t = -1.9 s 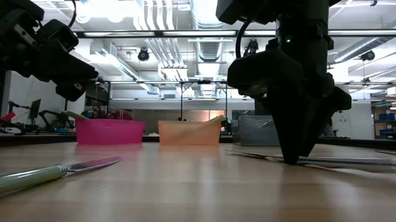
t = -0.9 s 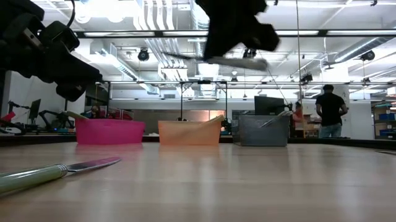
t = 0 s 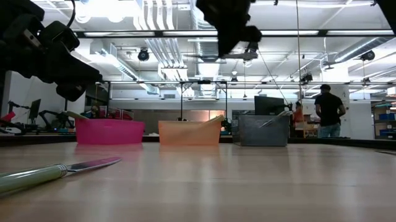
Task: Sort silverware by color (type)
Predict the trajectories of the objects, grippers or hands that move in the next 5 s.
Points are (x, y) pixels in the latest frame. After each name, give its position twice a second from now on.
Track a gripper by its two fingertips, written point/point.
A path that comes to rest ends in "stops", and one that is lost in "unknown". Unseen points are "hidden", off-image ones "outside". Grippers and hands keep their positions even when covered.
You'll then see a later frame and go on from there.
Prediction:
silver fork: (224, 57) (260, 72) (282, 93) (289, 97) (285, 101) (279, 103) (276, 108) (273, 114) (270, 120) stops
robot's left gripper: (100, 77)/(98, 75) (102, 77)/(100, 75) (104, 74)/(103, 71) (107, 73)/(106, 70) (110, 74)/(109, 73) (111, 71)/(110, 69) (111, 70)/(110, 69) (111, 70)/(110, 69) (111, 71)/(110, 69) (109, 69)/(109, 66) (107, 56)/(106, 52)
robot's right gripper: (219, 62)/(219, 63) (252, 79)/(253, 79) (275, 99)/(275, 99) (283, 104)/(283, 104) (279, 104)/(279, 104) (268, 108)/(269, 108) (268, 117)/(268, 117) (263, 118)/(265, 118) (261, 110)/(264, 110) (229, 73)/(231, 74) (219, 36)/(220, 39)

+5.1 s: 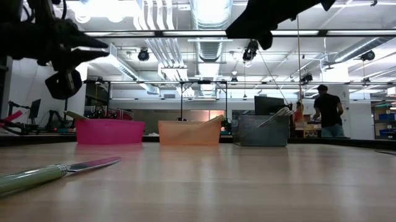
green-handled knife: (49, 173) (49, 173) (49, 173) (49, 173) (50, 173) (50, 173) (51, 173) (52, 175) (54, 169) (34, 143) hidden
robot's left gripper: (107, 51)/(107, 47) (100, 59)/(100, 54) outside outside outside outside/(17, 68) (32, 139)/(59, 133) (46, 166)/(73, 168) (31, 166)/(35, 167) (18, 130)/(21, 130) outside
robot's right gripper: (221, 39)/(222, 41) (225, 47)/(226, 50) (228, 51)/(229, 54) (230, 48)/(230, 52) (249, 48)/(249, 53) (255, 50)/(255, 54) (262, 53)/(262, 57) (262, 54)/(262, 58) (264, 70)/(263, 73) (263, 107)/(262, 109) (256, 104)/(255, 106)

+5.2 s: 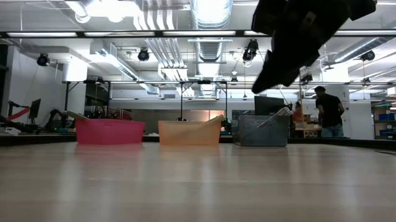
robot's left gripper: outside (88, 16)/(88, 16) (72, 82)/(72, 82) (91, 104)/(91, 104) (86, 115)/(86, 115) (90, 121)/(87, 122) (93, 120)/(88, 120) (101, 130)/(97, 133) (92, 146)/(89, 149) (89, 151)/(89, 152) (97, 141)/(97, 141)
robot's right gripper: (247, 95)/(246, 97) (231, 74)/(230, 77) (219, 56)/(218, 59) (198, 59)/(199, 61) (189, 93)/(190, 94) (170, 86)/(171, 88) (160, 71)/(161, 72) (165, 107)/(167, 107) (165, 106)/(166, 106) (165, 106)/(166, 106) (174, 117)/(175, 117)

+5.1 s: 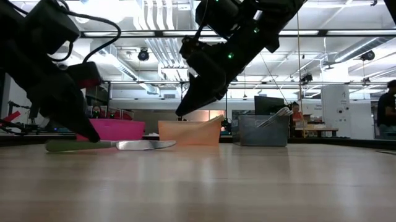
green-handled knife: (110, 145) (110, 145) (109, 146) (109, 146) (107, 147) (106, 149) (106, 149) (106, 149) (104, 147) (101, 147) (99, 148)
robot's left gripper: (97, 137)/(97, 137) (96, 139)/(96, 139) (94, 139)/(94, 139) (94, 140)/(94, 140) (93, 141)/(93, 141) (99, 133)/(99, 133) (102, 144)/(100, 144) (100, 157)/(99, 158) (104, 140)/(104, 140) (105, 124)/(105, 124) (91, 130)/(91, 130)
robot's right gripper: (174, 117)/(176, 117) (171, 115)/(172, 115) (154, 112)/(156, 113) (143, 131)/(145, 130) (143, 144)/(145, 144) (140, 141)/(142, 141) (140, 141)/(142, 141) (141, 142)/(143, 142) (162, 115)/(163, 115) (177, 98)/(178, 99) (143, 121)/(145, 121)

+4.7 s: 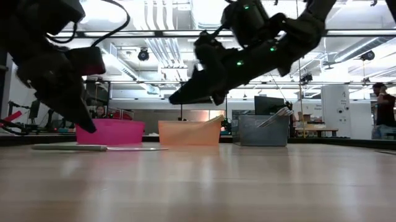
green-handled knife: (99, 148) (99, 148) (103, 147) (104, 148) (105, 148) (102, 148) (95, 147) (89, 146) stops
robot's left gripper: (94, 129)/(94, 129) (89, 127)/(89, 127) (95, 124)/(95, 124) (97, 133)/(96, 132) (99, 151)/(100, 154) (99, 154)/(99, 154) (95, 138)/(95, 138) (93, 126)/(93, 126) (89, 131)/(89, 131) (86, 145)/(85, 148) (86, 153)/(86, 154)
robot's right gripper: (167, 104)/(168, 105) (137, 136)/(139, 137) (144, 152)/(147, 151) (149, 157)/(152, 156) (149, 156)/(151, 155) (148, 150)/(150, 149) (157, 116)/(159, 116) (176, 101)/(177, 102) (179, 106)/(180, 107) stops

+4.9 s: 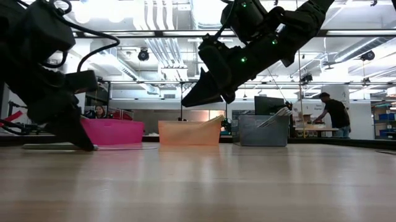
robot's left gripper: (86, 152)/(86, 154) (89, 147)/(89, 147) (91, 136)/(91, 136) (90, 137)/(90, 137) (87, 140)/(86, 142) (87, 152)/(88, 153) (89, 149)/(89, 149) (90, 138)/(90, 138) (87, 141)/(87, 141) (84, 135)/(84, 135) (79, 139)/(78, 139)
robot's right gripper: (179, 107)/(181, 108) (180, 108)/(181, 109) (184, 114)/(185, 114) (183, 114)/(185, 114) (183, 113)/(185, 114) (183, 113)/(185, 114) (183, 114)/(185, 114) (183, 114)/(185, 114) (168, 105)/(170, 106) (138, 136)/(141, 137) (136, 156)/(139, 155)

